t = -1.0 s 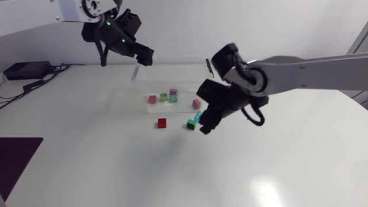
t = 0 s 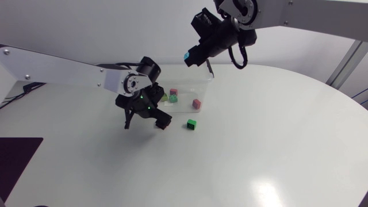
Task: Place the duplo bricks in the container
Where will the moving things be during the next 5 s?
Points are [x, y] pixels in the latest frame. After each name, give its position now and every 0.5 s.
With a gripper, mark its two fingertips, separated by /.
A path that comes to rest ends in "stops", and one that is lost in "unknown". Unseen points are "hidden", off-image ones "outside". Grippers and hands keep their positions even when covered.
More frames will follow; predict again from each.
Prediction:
light blue duplo brick: [188, 57] [189, 58] [182, 97] stops
red duplo brick: [162, 123] [162, 123] [162, 123] [165, 113] [168, 102] [171, 92] stops
green duplo brick: [191, 124] [191, 124] [191, 124] [191, 124] [191, 124] [191, 124] [191, 82] [191, 69] [189, 99] [190, 96] [190, 96]
robot's left gripper: [147, 118]/[165, 129] [153, 122]/[170, 130] [159, 125]/[166, 128] [146, 112]/[153, 116] [139, 56]/[147, 59] [149, 62]/[158, 65] [137, 72]/[156, 80] [100, 70]/[124, 80] [52, 40]/[86, 51] [3, 48]/[47, 62] outside/[38, 86]
robot's right gripper: [190, 62]/[196, 58] [189, 62]/[198, 57] [196, 80]/[212, 67] [195, 121]/[208, 107] [187, 130]/[198, 119] [193, 130]/[196, 127] [202, 74]/[207, 70] [187, 73]/[193, 69] [208, 41]/[231, 29] [286, 48]/[323, 37] [321, 79]/[366, 70]

